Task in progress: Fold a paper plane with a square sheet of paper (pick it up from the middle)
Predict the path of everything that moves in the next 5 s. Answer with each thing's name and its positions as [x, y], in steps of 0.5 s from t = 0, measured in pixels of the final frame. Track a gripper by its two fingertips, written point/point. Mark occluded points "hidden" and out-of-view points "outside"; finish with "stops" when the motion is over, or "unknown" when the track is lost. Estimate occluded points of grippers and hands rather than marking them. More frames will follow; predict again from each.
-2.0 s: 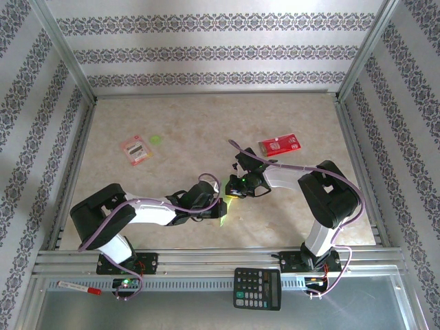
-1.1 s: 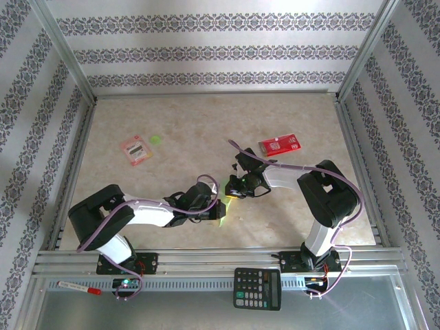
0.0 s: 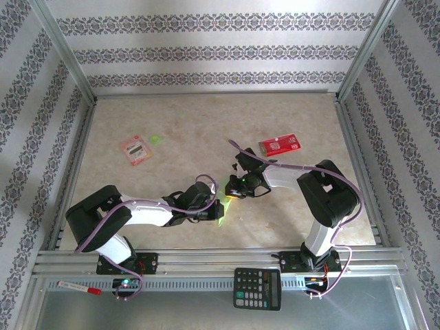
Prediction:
robot's right gripper: [227, 195]/[228, 196] [226, 195]/[228, 196] [226, 195]/[228, 195] [226, 194]/[228, 195] [227, 192]/[229, 193] [229, 191]/[231, 192] [225, 202]/[227, 203] [223, 205]/[225, 206] [224, 201]/[225, 201] [225, 196]/[226, 196] [224, 201]/[225, 202]

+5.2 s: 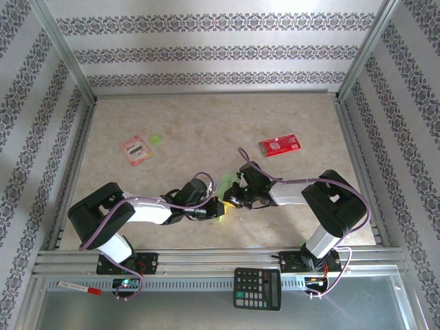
robot's right gripper: [224, 201]/[225, 202] [223, 200]/[225, 201] [225, 195]/[227, 196] [226, 188]/[228, 189] [227, 179]/[229, 180] [226, 178]/[228, 180] [228, 175]/[230, 177] [234, 163]/[236, 165] [222, 191]/[224, 192] [229, 182]/[231, 183] [237, 166]/[239, 168]

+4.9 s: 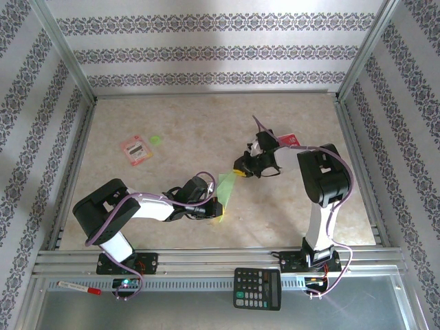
green folded paper: [225, 191] [225, 191] [225, 191] [225, 191] [225, 191] [227, 192] [231, 195] [234, 197] [234, 196] [235, 195] [221, 191]
robot's left gripper: [222, 213]/[222, 213] [222, 213]/[223, 213] [222, 212]/[223, 212] [222, 212]/[222, 212] [222, 210]/[225, 209] [188, 183]/[193, 180] [188, 191]/[194, 188] [211, 201]/[220, 198] [215, 202]/[223, 199] [223, 193]/[227, 192] [183, 173]/[188, 170]
robot's right gripper: [234, 170]/[235, 171] [230, 174]/[232, 176] [223, 201]/[225, 202] [228, 186]/[230, 187] [243, 166]/[245, 168] [222, 194]/[236, 196] [230, 192]/[235, 192] [242, 197]/[242, 197] [243, 196]/[244, 197] [244, 194]/[245, 194] [225, 184]/[225, 184]

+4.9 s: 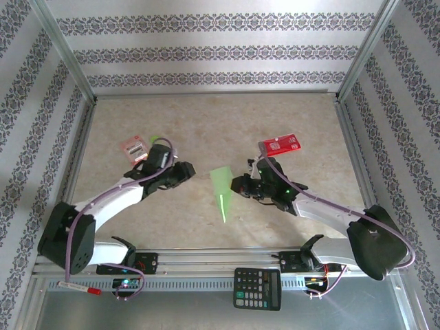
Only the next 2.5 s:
green folded paper: [223, 190] [214, 195] [222, 197] stops
robot's left gripper: [189, 176]/[195, 173] [178, 183]/[185, 179] [195, 198]/[203, 195] [208, 197]/[216, 194] [164, 164]/[182, 159] [116, 166]/[141, 161]
robot's right gripper: [230, 186]/[230, 186] [224, 190]/[224, 190] [238, 195]/[241, 196] [241, 197]/[243, 198] [262, 165]/[281, 166] [299, 162]/[324, 166]

